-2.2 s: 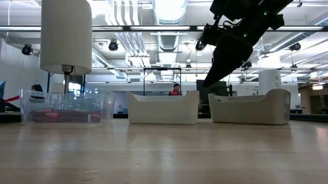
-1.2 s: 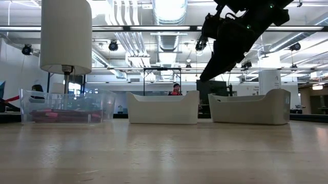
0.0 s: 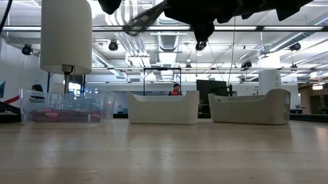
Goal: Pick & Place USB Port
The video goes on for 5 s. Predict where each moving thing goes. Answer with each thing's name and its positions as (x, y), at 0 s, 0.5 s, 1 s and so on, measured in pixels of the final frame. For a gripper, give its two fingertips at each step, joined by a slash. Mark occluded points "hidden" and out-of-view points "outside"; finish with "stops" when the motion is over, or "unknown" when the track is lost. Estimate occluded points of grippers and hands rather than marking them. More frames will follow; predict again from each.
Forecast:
coiled braided USB cable: (155, 12) (155, 14) (156, 15) (155, 15) (177, 29) (226, 43) (252, 71) (258, 87) hidden hidden hidden
white plastic bin: (250, 108) (250, 108) (250, 108) (250, 108) (250, 108) (250, 108) (250, 108) (252, 108) (258, 108) (262, 108) (262, 108)
robot's left gripper: outside outside outside outside (168, 2)/outside (163, 16)/(167, 11) (166, 20)/(169, 16) (166, 21)/(170, 17) (165, 25)/(168, 21) (165, 25)/(168, 21) (163, 18)/(167, 15)
robot's right gripper: (168, 6)/(166, 13) (169, 7)/(167, 15) (169, 6)/(168, 11) (168, 9)/(168, 10) (180, 40)/(180, 41) (228, 44)/(228, 44) (253, 73)/(253, 73) (264, 91)/(264, 92) (268, 107)/(268, 107) (255, 104)/(255, 104) (237, 62)/(237, 63)

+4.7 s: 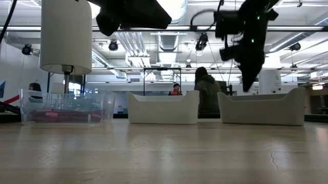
robot's left gripper: (165, 25)/(168, 21) (155, 5)/(157, 1) outside (103, 24)/(103, 21) (93, 21)/(93, 18) (86, 34)/(85, 32) (81, 30)/(80, 28) (79, 44)/(78, 42) (79, 52)/(80, 51) stops
robot's right gripper: (246, 92)/(247, 92) (244, 44)/(243, 47) (256, 41)/(255, 43) (251, 19)/(247, 23) (258, 10)/(254, 14) (272, 17)/(266, 21) (282, 15)/(277, 19) (284, 22)/(277, 26) (275, 29)/(271, 32) (266, 41)/(262, 43) (265, 41)/(262, 43)

